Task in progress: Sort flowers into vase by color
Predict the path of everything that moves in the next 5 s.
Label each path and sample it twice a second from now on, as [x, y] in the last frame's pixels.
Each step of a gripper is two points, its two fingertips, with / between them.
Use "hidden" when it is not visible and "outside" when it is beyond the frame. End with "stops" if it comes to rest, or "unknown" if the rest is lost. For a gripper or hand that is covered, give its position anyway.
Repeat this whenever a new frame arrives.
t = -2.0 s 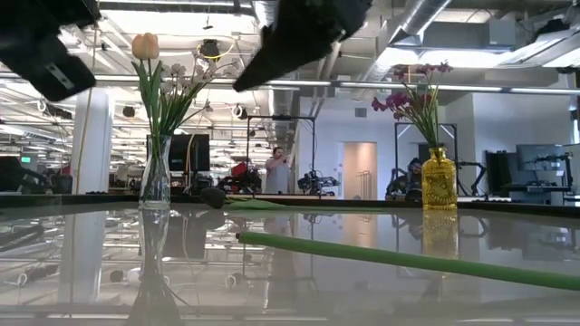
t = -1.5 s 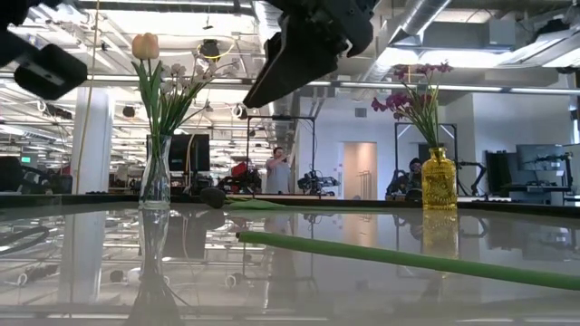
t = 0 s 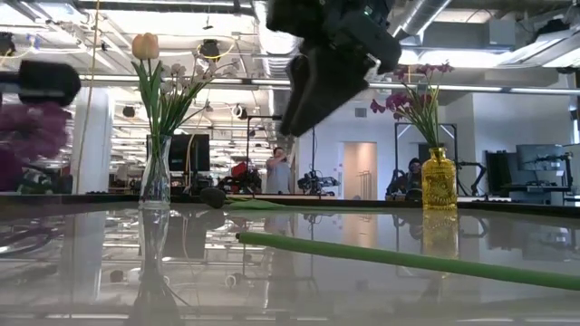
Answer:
purple flower sprig: [24, 143] [73, 103] [123, 63] [172, 23] [193, 26] [213, 30] [243, 28] [286, 20] [365, 24] [434, 42] [457, 55]
robot's left gripper: outside [80, 33]/[79, 33] outside outside outside outside outside [219, 15]/[219, 5] [190, 98]/[185, 93] [191, 105]/[186, 101] [196, 95]/[193, 90]
robot's right gripper: [295, 133]/[284, 132] [354, 167]/[342, 164] [266, 97]/[268, 103] [210, 12]/[214, 34] [206, 12]/[211, 31] [207, 11]/[212, 30] [209, 23]/[214, 37] [244, 40]/[244, 42] [371, 44]/[372, 44] [433, 75]/[435, 75] [452, 105]/[454, 106]

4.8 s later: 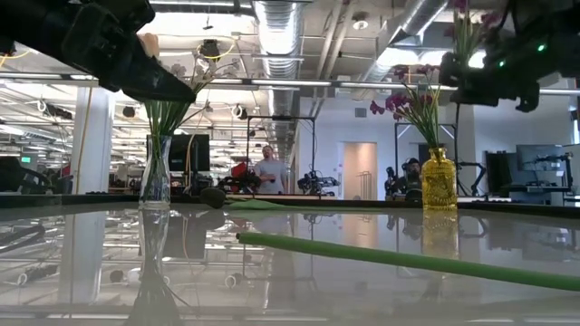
purple flower sprig: [462, 51] [450, 62] [439, 78] [433, 81] [428, 105] [424, 110] stops
robot's right gripper: [451, 98]/[453, 99] [437, 106]/[439, 107] [431, 118]/[434, 118] [428, 122]/[432, 122] [426, 124]/[439, 124] [431, 126]/[449, 125] [419, 113]/[428, 122] [382, 95]/[379, 113] [282, 143]/[285, 148] [285, 197]/[289, 195] [289, 206]/[293, 204]

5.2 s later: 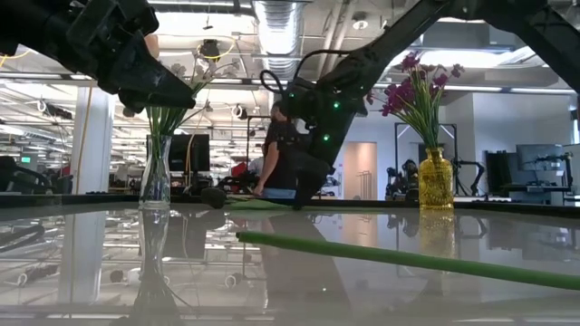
dark tulip: [279, 206] [282, 194] [319, 187] [373, 207] [388, 216] [388, 216] [388, 181] [406, 125] [440, 77] [468, 47] [469, 50]
robot's left gripper: [195, 103]/[193, 95] [195, 103]/[192, 95] [191, 110]/[188, 103] [192, 108]/[187, 102] [192, 107]/[188, 100] [195, 101]/[191, 93] [195, 101]/[192, 94] [194, 103]/[191, 96] [193, 107]/[189, 100] [193, 106]/[189, 100] [210, 71]/[206, 61]
robot's right gripper: [294, 212]/[297, 209] [299, 216]/[299, 216] [350, 184]/[350, 184] [421, 219]/[420, 219] [398, 192]/[394, 196] [406, 225]/[401, 224] [422, 232]/[422, 232] [402, 132]/[402, 132] [444, 61]/[444, 61] [466, 53]/[467, 53] [464, 61]/[464, 61]

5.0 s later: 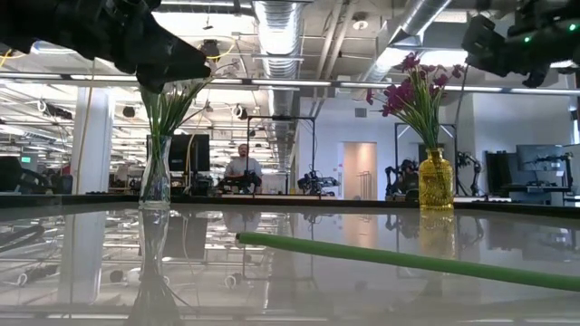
dark tulip: [469, 50] [470, 52] [462, 57] [457, 65] [448, 78] [445, 88] [446, 95] [447, 102] [449, 109] stops
robot's left gripper: [210, 71]/[206, 61] [210, 73]/[206, 63] [211, 74]/[207, 63] [211, 74]/[207, 64] [211, 74]/[207, 64] [211, 74]/[207, 64] [211, 74]/[207, 63] [211, 74]/[207, 64] [211, 74]/[207, 62] [207, 67]/[198, 51] [172, 29]/outside
robot's right gripper: [464, 61]/[464, 61] [464, 60]/[464, 60] [456, 65]/[456, 65] [452, 69]/[452, 69] [442, 86]/[442, 86] [436, 95]/[438, 95] [428, 107]/[439, 105] [435, 107]/[449, 101] [437, 110]/[446, 115] [442, 89]/[439, 112] [455, 64]/[429, 100]

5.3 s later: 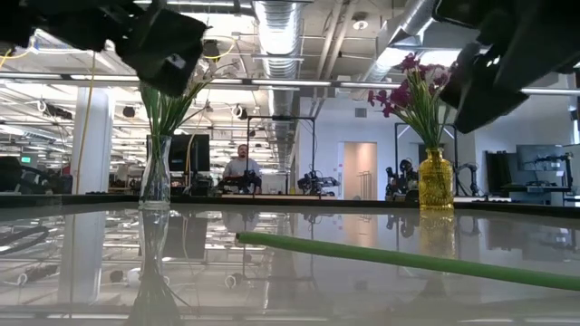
dark tulip: [444, 264] [444, 264] [444, 264] [442, 238] [440, 207] hidden hidden hidden hidden hidden hidden
robot's left gripper: [198, 30]/outside [288, 126]/[246, 87] [387, 279]/[404, 303] [359, 316]/[361, 323] [267, 190]/[267, 190] [228, 110]/[228, 110] [225, 77]/[225, 77] outside outside outside outside
robot's right gripper: [503, 88]/[462, 128] outside/[552, 85] outside outside outside outside outside outside outside outside outside

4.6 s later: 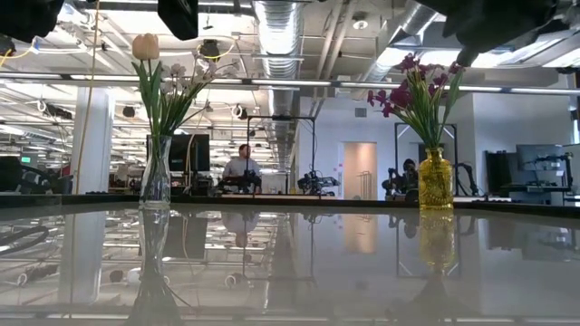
dark tulip: hidden hidden [370, 32] [388, 44] [391, 64] [405, 60] [407, 67] [407, 73] [411, 77] [419, 78] [424, 76]
robot's left gripper: outside outside [224, 113]/[223, 102] [239, 120]/[239, 115] [257, 134]/[256, 131] [261, 141]/[262, 138] stops
robot's right gripper: outside outside [378, 82]/[378, 82] [413, 94]/[413, 94] [396, 97]/[397, 97] [408, 97]/[408, 97] [417, 102]/[417, 102] [419, 105]/[419, 105] [424, 111]/[425, 111] [430, 119]/[430, 119] [436, 112]/[436, 112]

